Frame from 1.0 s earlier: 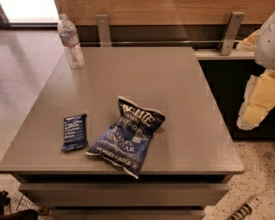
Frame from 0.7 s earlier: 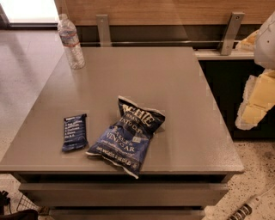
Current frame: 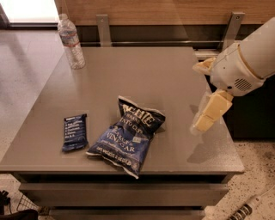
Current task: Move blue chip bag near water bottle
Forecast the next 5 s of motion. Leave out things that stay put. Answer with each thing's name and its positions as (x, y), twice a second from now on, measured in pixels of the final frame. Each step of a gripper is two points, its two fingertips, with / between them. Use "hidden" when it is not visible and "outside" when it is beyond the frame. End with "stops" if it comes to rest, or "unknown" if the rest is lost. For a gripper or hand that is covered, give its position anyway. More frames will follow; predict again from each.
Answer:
blue chip bag: (127, 136) (127, 136) (126, 136) (121, 137) (112, 137) (109, 139) (112, 124) (117, 101) (123, 77) (120, 58) (111, 52)
robot gripper with yellow fingers: (194, 131)/(194, 67) (160, 144)/(170, 79) (136, 157)/(151, 94) (121, 166)/(137, 109) (114, 165)/(125, 122) (114, 163)/(120, 140) (118, 146)/(121, 130) (124, 120)/(126, 107) (130, 94)/(131, 84) (126, 72)/(128, 64) (117, 65)/(118, 58)

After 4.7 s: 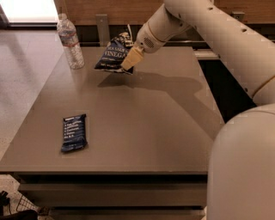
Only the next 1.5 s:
blue chip bag: (117, 54) (109, 52) (101, 52) (102, 52)
robot gripper with yellow fingers: (123, 67)/(124, 60) (114, 64)/(115, 57) (106, 64)/(108, 57) (106, 64)/(108, 57)

